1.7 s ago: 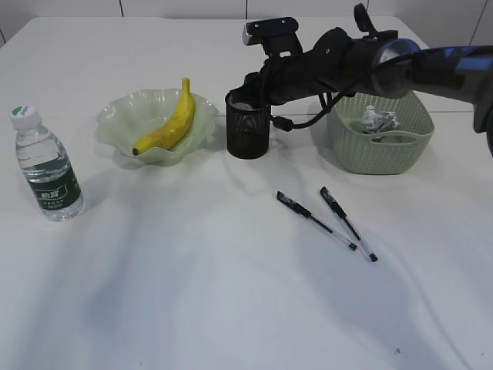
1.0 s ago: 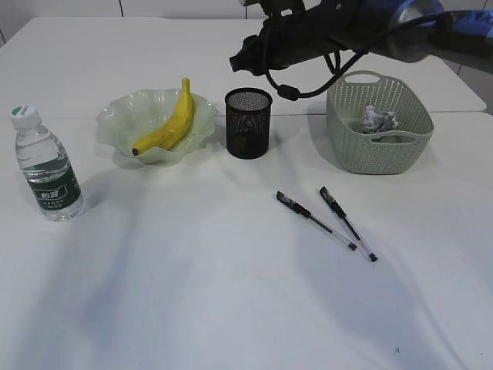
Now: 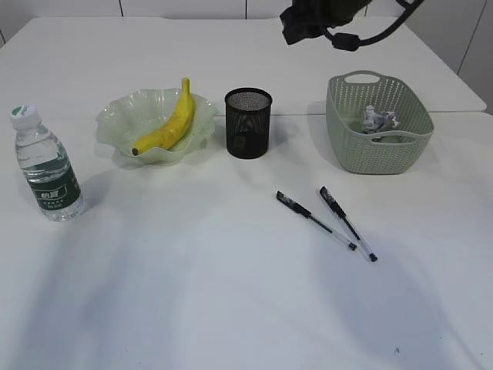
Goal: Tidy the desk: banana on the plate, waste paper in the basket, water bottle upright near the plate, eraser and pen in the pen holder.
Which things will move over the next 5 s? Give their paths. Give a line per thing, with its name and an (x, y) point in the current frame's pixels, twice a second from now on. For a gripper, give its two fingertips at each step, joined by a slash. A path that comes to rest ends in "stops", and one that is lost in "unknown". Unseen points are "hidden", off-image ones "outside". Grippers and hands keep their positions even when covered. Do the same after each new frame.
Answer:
robot's right gripper: (289, 42)/(303, 35) (301, 71)/(315, 65) (324, 93)/(339, 87) (340, 91)/(357, 86) (340, 140)/(356, 135) (330, 168)/(345, 164) (332, 180)/(347, 176) (330, 185)/(345, 180) (328, 200)/(343, 196) stops

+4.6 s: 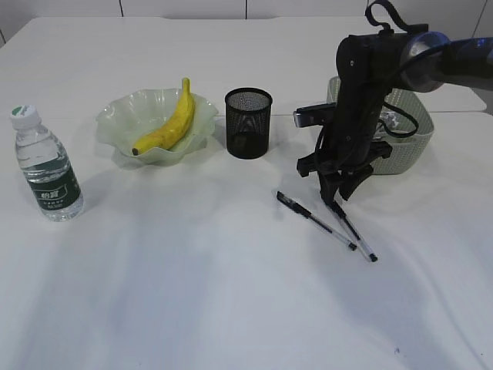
black gel pen: (348, 224) (348, 224) (348, 224) (348, 224) (348, 224) (349, 224) (350, 224) (350, 221) (341, 204) (327, 167) (313, 129)
robot's right gripper: (327, 200)/(342, 196) (327, 200)/(342, 196) (325, 197)/(340, 193) (321, 191)/(336, 187) (319, 197)/(334, 194) (330, 206)/(345, 201) (332, 206)/(345, 202) (335, 205)/(341, 203) (318, 183)/(324, 182) (308, 159)/(314, 158) (299, 104)/(305, 104)

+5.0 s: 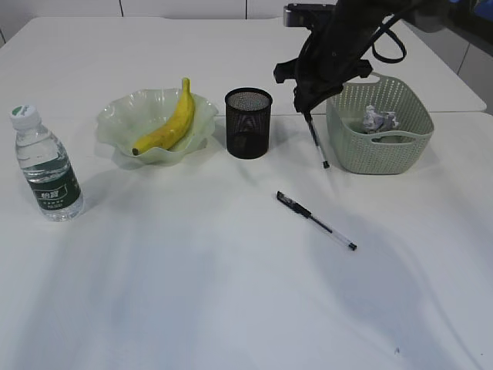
black gel pen: (313, 129) (295, 85) (280, 53) (269, 46) (251, 43) (250, 54) (249, 66) (249, 82) (250, 93) (250, 90) (247, 108)
robot's right gripper: (299, 104)/(305, 104) (282, 57)/(288, 57) (276, 9)/(282, 10) (274, 12)/(279, 13) (253, 14)/(259, 14) (250, 36)/(255, 35) (245, 42)/(251, 41) (245, 56)/(250, 55) (248, 70)/(253, 69) (246, 70)/(252, 69) (243, 70)/(254, 68)

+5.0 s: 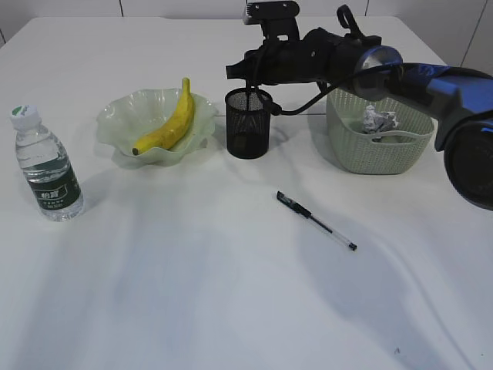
robot's right gripper: (243, 70)/(254, 68) (239, 75)/(253, 73) (233, 47)/(247, 45) (240, 2)/outside outside (289, 28)/(303, 23) (300, 57)/(313, 51) (292, 120)/(304, 114) (298, 160)/(309, 154) (293, 192)/(302, 184) (286, 210)/(294, 199)

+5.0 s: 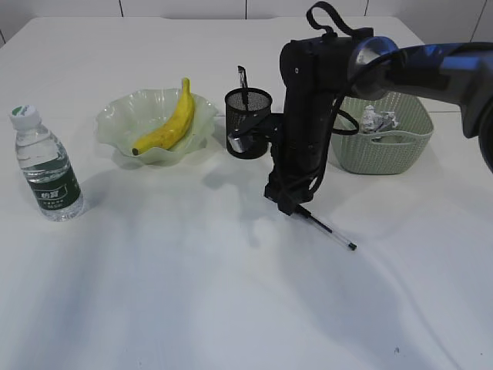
robot's right gripper: (286, 210)/(294, 199) (290, 208)/(298, 197) (286, 202)/(294, 191) (282, 198)/(291, 188) (279, 197)/(289, 187) (277, 194)/(286, 184) (272, 188)/(283, 178) (270, 183)/(280, 174) (270, 181)/(281, 172) (279, 195)/(289, 186) (286, 204)/(297, 195)

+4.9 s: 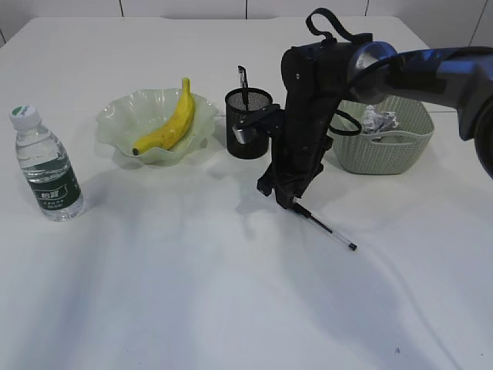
black gel pen: (316, 220) (316, 220) (316, 220) (316, 220) (316, 220) (316, 220) (316, 220) (315, 222) (307, 202) (308, 183) (314, 172)
robot's right gripper: (284, 203)/(295, 194) (290, 208)/(301, 199) (290, 205)/(301, 196) (291, 206)/(302, 197) (291, 207)/(302, 197) (291, 207)/(302, 198) (292, 213)/(302, 204) (295, 212)/(301, 207) (291, 197)/(295, 194) (295, 167)/(299, 164) (297, 163)/(302, 160)

